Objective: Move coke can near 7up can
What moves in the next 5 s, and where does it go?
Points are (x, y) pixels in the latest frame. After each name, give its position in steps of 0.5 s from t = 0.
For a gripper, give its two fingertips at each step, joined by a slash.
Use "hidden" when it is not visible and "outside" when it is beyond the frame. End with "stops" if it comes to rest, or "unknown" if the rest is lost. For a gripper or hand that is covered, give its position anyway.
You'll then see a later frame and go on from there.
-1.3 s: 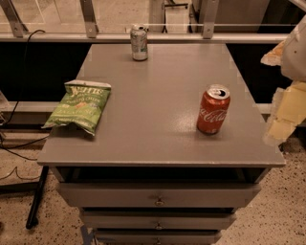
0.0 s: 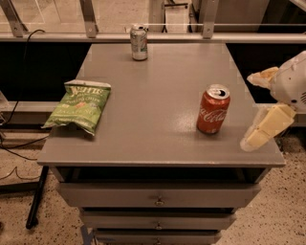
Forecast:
red coke can: (213, 110) (213, 110) (213, 110) (215, 106) (222, 97) (226, 90) (224, 88) (223, 87) (214, 68) (199, 41) (182, 32)
robot gripper: (244, 147)/(248, 78) (230, 142)/(236, 84) (216, 137)/(224, 90) (208, 129)/(217, 91) (211, 115)/(220, 86) (213, 105)/(221, 82) (211, 103)/(219, 80) (210, 102)/(219, 79) (201, 82)/(210, 61) (186, 55)/(196, 36) (170, 44)/(179, 27)

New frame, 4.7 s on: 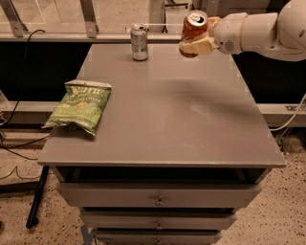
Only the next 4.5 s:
red coke can: (194, 34) (176, 31) (165, 35) (159, 42) (158, 45) stops
robot gripper: (181, 47)/(190, 29) (165, 42)/(173, 26) (154, 45)/(163, 31) (149, 51)/(158, 37) (147, 53)/(156, 39) (145, 54)/(155, 38) (142, 57)/(155, 33) (158, 58)/(179, 30) (175, 58)/(203, 26) (202, 62)/(232, 21)

